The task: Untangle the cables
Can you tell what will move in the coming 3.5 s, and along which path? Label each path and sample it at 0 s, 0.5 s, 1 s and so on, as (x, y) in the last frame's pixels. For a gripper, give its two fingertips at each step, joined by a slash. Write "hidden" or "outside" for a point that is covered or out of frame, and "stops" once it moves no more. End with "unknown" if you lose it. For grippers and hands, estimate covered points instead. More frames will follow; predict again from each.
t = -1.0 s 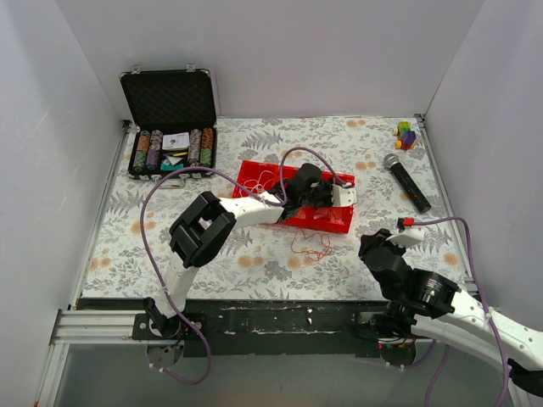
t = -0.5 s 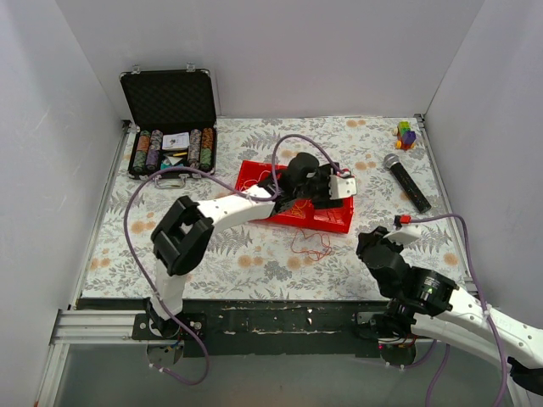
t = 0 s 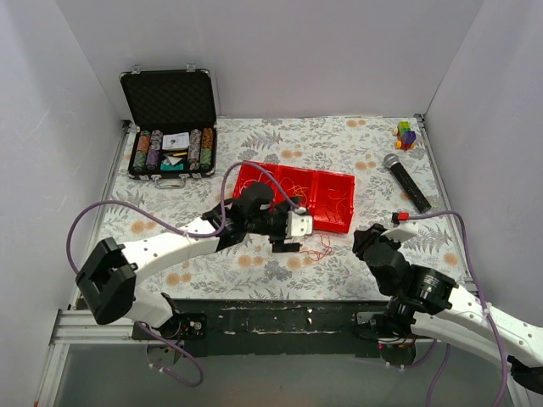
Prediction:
thin red cable: (311, 245) (311, 245) (311, 245) (309, 245) (321, 216) (328, 201) (330, 204) (328, 207)
robot's left gripper: (303, 216)/(302, 244) (291, 230)/(291, 254) (262, 190)/(271, 212) (250, 178)/(260, 200) (220, 140)/(238, 156) (202, 136)/(225, 150) (201, 143)/(223, 155) (202, 156)/(225, 167)
robot's right gripper: (356, 232)/(363, 234) (326, 236)/(345, 236) (311, 245)/(330, 241) (320, 244)/(320, 244) (321, 208)/(321, 208) (342, 193)/(342, 193) (345, 195)/(345, 195) (325, 199)/(346, 197)

